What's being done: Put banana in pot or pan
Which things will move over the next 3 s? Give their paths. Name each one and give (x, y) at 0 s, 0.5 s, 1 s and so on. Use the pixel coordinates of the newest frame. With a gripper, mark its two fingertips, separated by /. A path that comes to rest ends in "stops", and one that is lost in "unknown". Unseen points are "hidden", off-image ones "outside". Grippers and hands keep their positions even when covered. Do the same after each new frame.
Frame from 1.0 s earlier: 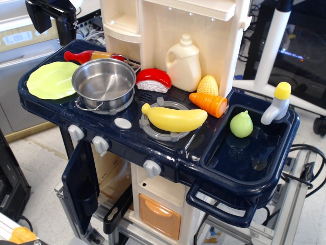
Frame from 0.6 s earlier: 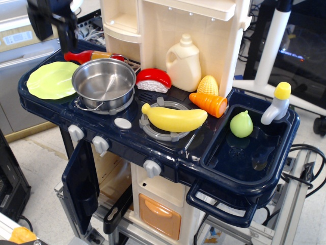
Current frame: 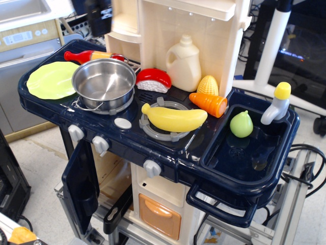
yellow toy banana: (174, 119) (174, 119) (174, 119) (173, 119) (169, 121) (148, 97) (116, 58)
black robot gripper: (101, 36)/(91, 27) (143, 82)/(132, 68) (164, 111)/(152, 94) (182, 132)/(170, 111) (185, 141)/(172, 117) (164, 118)/(155, 96) (129, 80)/(124, 61)

